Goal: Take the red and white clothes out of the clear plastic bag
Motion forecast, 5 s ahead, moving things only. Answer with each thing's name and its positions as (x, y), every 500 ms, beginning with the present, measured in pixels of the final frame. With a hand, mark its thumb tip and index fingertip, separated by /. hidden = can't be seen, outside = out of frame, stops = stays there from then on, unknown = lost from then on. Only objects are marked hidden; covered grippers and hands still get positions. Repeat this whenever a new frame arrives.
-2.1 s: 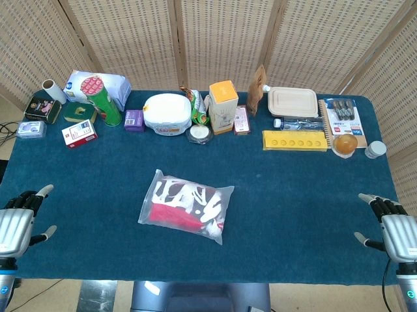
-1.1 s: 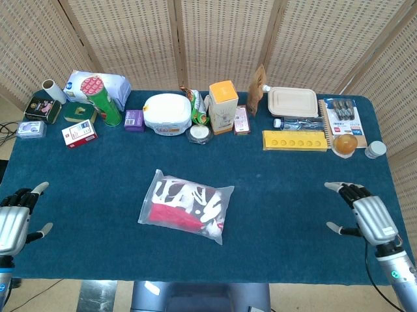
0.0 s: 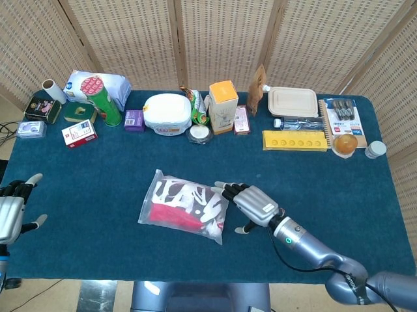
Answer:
clear plastic bag: (186, 205) (186, 205) (187, 206) (192, 205) (203, 203) (225, 208) (226, 192) stops
red and white patterned clothes: (187, 205) (187, 205) (187, 206) (191, 206) (203, 203) (224, 209) (225, 194) stops
left robot hand: (46, 216)/(42, 175) (42, 216)/(36, 175) (38, 217)/(32, 176) (38, 218)/(32, 177) (43, 218)/(38, 177) (47, 218)/(43, 177) (48, 220)/(44, 179) (49, 217)/(46, 176) (49, 214)/(45, 173) (44, 215)/(39, 174) (44, 215)/(39, 174)
right robot hand: (236, 230)/(212, 189) (223, 227)/(201, 189) (217, 226)/(196, 193) (216, 222)/(196, 195) (222, 216)/(203, 196) (246, 222)/(225, 203) (257, 201)/(230, 175) (271, 192)/(248, 153) (267, 214)/(246, 177) (254, 215)/(236, 179) (246, 211)/(232, 184)

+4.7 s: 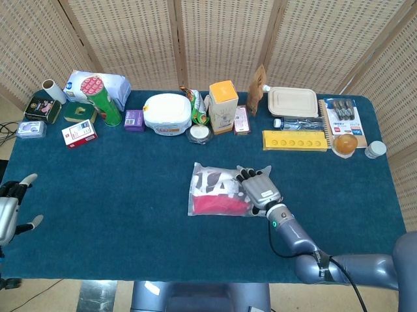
clear plastic bag: (229, 191) (228, 196) (228, 202) (220, 216) (212, 224) (209, 223) (207, 226) (205, 227) (203, 230) (203, 227) (207, 220)
red and white patterned clothes: (229, 192) (227, 196) (227, 203) (220, 216) (212, 226) (209, 224) (207, 227) (205, 229) (203, 231) (202, 228) (205, 222)
left robot hand: (42, 216)/(36, 175) (46, 214)/(41, 173) (56, 212)/(58, 172) (92, 208)/(102, 172) (123, 209)/(133, 181) (139, 211)/(151, 187) (159, 213)/(164, 192) (164, 219)/(173, 196) (169, 222)/(179, 201) (169, 209)/(175, 198) (165, 207)/(167, 198)
right robot hand: (251, 213)/(235, 178) (242, 210)/(229, 187) (244, 214)/(229, 192) (242, 227)/(225, 203) (237, 234)/(220, 214) (233, 233)/(217, 211) (231, 235)/(216, 214) (229, 236)/(213, 215) (225, 238)/(209, 217) (227, 234)/(210, 213) (233, 228)/(218, 207)

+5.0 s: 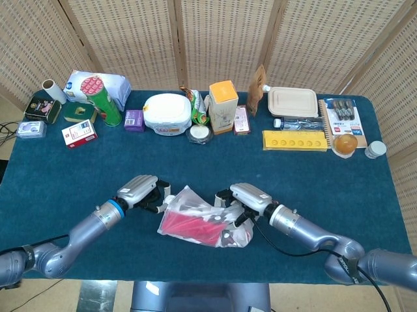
clear plastic bag: (207, 220) (219, 218) (214, 220) (209, 225) (206, 225) (202, 225) (199, 225) (200, 220) stops
red and white patterned clothes: (205, 222) (218, 219) (213, 221) (208, 225) (204, 225) (200, 226) (197, 226) (197, 221) stops
left robot hand: (165, 207)/(167, 198) (152, 200)/(147, 200) (153, 209)/(154, 193) (165, 216)/(171, 197) (168, 212)/(174, 198) (165, 208)/(170, 198) (163, 207)/(167, 197) (164, 209)/(167, 199) (167, 212)/(169, 202) stops
right robot hand: (233, 228)/(218, 207) (240, 225)/(225, 205) (237, 227)/(223, 207) (233, 230)/(218, 209) (229, 230)/(214, 209) (226, 233)/(211, 212) (225, 234)/(208, 213) (231, 225)/(211, 190) (245, 223)/(223, 182) (249, 231)/(232, 196) (240, 229)/(231, 208)

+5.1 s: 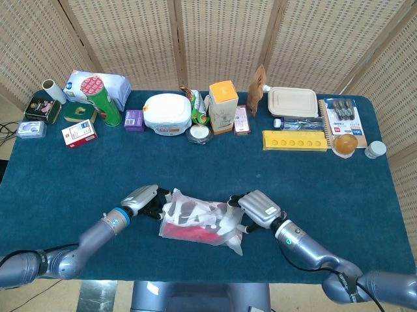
clear plastic bag: (202, 220) (202, 221) (205, 215) (215, 211) (229, 206) (242, 204) (248, 201) stops
red and white patterned clothes: (200, 220) (200, 221) (201, 215) (195, 207) (181, 198) (155, 195) (138, 195) stops
left robot hand: (166, 213)/(169, 203) (166, 213)/(169, 202) (161, 207)/(164, 198) (153, 200)/(156, 192) (138, 192)/(141, 184) (118, 189)/(120, 179) (108, 196)/(109, 159) (80, 196)/(72, 148) (42, 211)/(28, 169) (31, 226)/(15, 188) (29, 235)/(12, 198)
right robot hand: (238, 227)/(230, 209) (238, 226)/(231, 214) (243, 218)/(239, 209) (252, 211)/(250, 204) (267, 204)/(266, 199) (280, 203)/(278, 197) (285, 207)/(272, 177) (292, 196)/(284, 160) (323, 196)/(322, 171) (354, 207)/(357, 186) (371, 214)/(377, 194)

